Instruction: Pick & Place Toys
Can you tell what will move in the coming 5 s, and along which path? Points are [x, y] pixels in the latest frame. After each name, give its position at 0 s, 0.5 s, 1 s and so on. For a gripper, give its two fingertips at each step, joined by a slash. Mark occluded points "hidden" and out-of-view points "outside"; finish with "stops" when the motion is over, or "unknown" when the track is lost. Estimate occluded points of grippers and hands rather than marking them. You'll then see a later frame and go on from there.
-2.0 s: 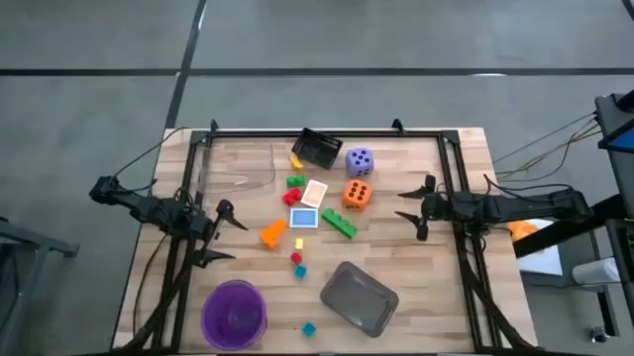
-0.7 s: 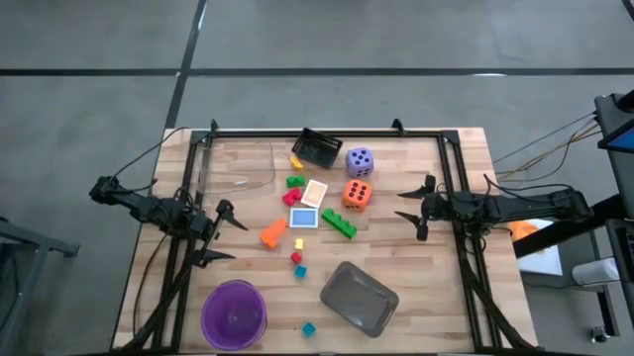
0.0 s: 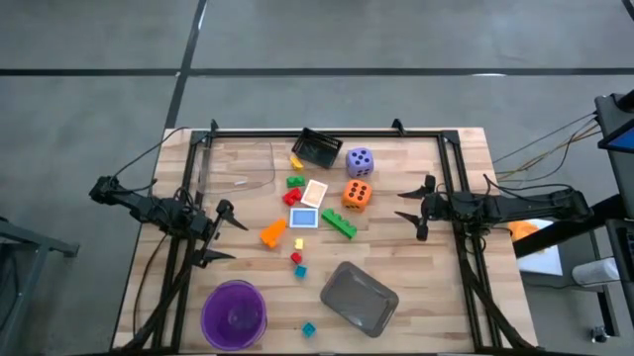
orange die: [357, 195] [357, 195] [357, 195] [357, 195] [357, 195] [357, 195] [357, 195] [357, 195] [357, 195] [359, 196] [360, 209]
robot's left gripper: [248, 231]/[235, 259] [248, 231]/[235, 258] [249, 219]/[241, 246] [248, 205]/[246, 232] [247, 199]/[248, 226] [247, 192]/[252, 219] stops
robot's right gripper: [394, 212]/[397, 197] [394, 212]/[397, 197] [394, 207]/[397, 192] [396, 206]/[397, 191] [390, 199]/[394, 185] [374, 194]/[379, 179] [363, 201]/[366, 186] [356, 213]/[358, 198] [357, 211]/[359, 201] [360, 206]/[360, 206] [361, 198]/[361, 198]

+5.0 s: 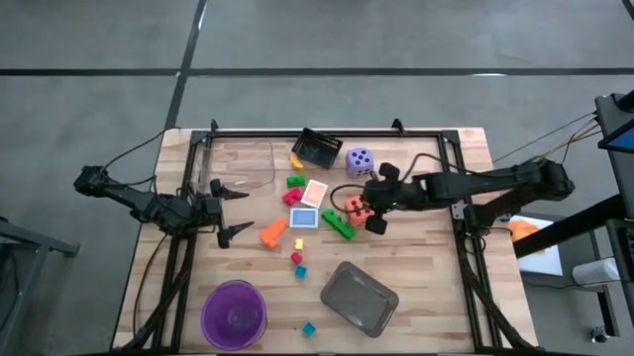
orange die: [360, 210] [360, 211] [360, 211] [359, 209] [359, 210] [361, 208] [356, 203] [351, 203] [346, 204] [337, 213] [339, 237]
robot's right gripper: [360, 199]/[360, 198] [365, 204]/[366, 199] [363, 220]/[367, 197] [363, 222]/[364, 201] [364, 223]/[363, 210] [365, 223]/[365, 211] [366, 210]/[367, 203] [362, 209]/[362, 205] [356, 211]/[357, 207] [347, 215]/[348, 211] [351, 240]/[351, 236]

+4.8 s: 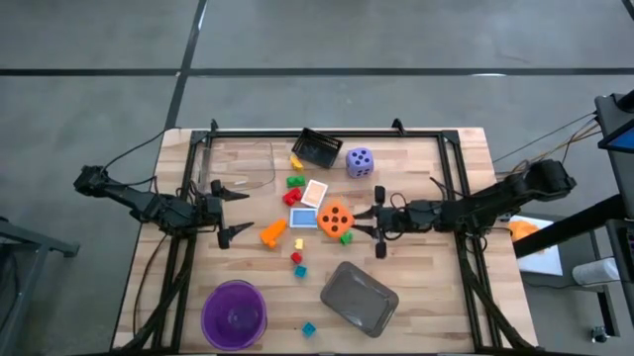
orange die: [335, 220] [345, 257] [352, 279] [351, 282] [349, 284] [347, 293] stops
robot's right gripper: [347, 226]/[347, 222] [360, 257]/[359, 253] [365, 276]/[364, 272] [361, 282]/[360, 279] [360, 282]/[359, 274] [354, 288]/[351, 265] [329, 272]/[325, 247] [332, 238]/[332, 214] [352, 196]/[357, 177] [356, 178]/[361, 159] [355, 174]/[357, 158]

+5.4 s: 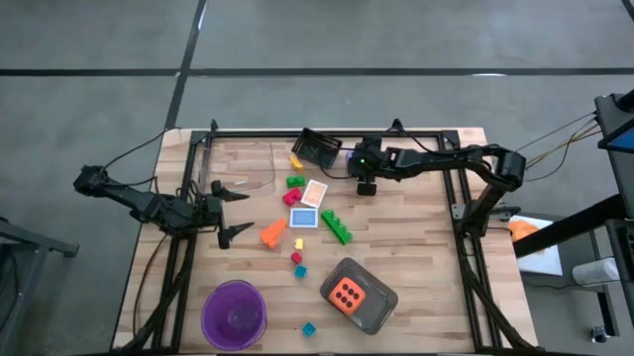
purple die: [360, 163] [364, 168] [369, 184] [373, 216] [392, 239] [418, 235] [444, 235] stops
robot's right gripper: [359, 174]/[359, 166] [365, 179]/[365, 171] [371, 186]/[371, 183] [377, 207]/[377, 207] [393, 250]/[393, 250] [390, 249]/[390, 249] [393, 250]/[394, 249] [395, 248]/[394, 233] [391, 261]/[395, 237] [416, 252]/[424, 230] [441, 249]/[448, 227]

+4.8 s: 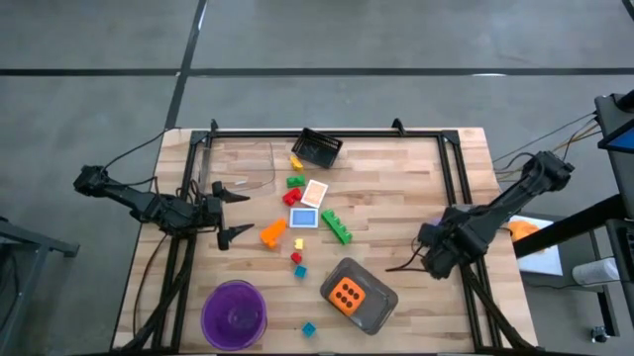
purple die: [443, 235] [442, 235] [438, 234] [423, 234] [405, 238] [390, 266] [381, 293] [376, 300] stops
robot's right gripper: [434, 253]/[442, 231] [439, 249]/[444, 231] [438, 243]/[439, 236] [420, 240]/[421, 236] [411, 239]/[412, 236] [398, 263]/[398, 261] [387, 295]/[387, 293] [384, 299]/[384, 296] [381, 300]/[379, 285] [370, 296]/[367, 273] [337, 292]/[333, 268]

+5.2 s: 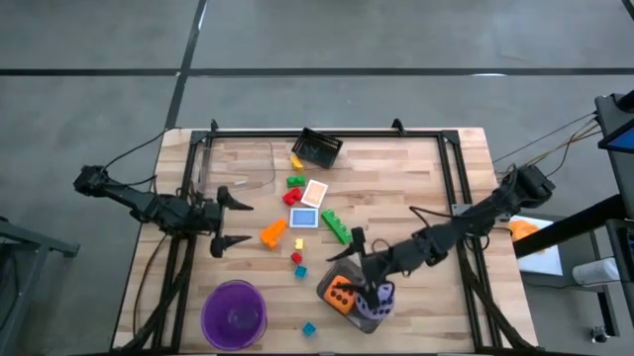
long green toy brick: [337, 226] [337, 226] [337, 226] [337, 226] [337, 226] [337, 226] [337, 226] [337, 226] [344, 213] [329, 205] [307, 200]
robot's left gripper: [254, 210]/[251, 238] [251, 200]/[253, 227] [241, 199]/[239, 227] [247, 206]/[246, 233] [246, 200]/[247, 226] stops
robot's right gripper: [332, 284]/[327, 261] [328, 248]/[324, 227] [335, 232]/[331, 211] [328, 218]/[326, 198] [328, 211]/[330, 195] [330, 221]/[333, 206] [332, 226]/[335, 212] [331, 226]/[334, 212] [337, 217]/[340, 203] [337, 213]/[339, 206] [311, 196]/[312, 188]

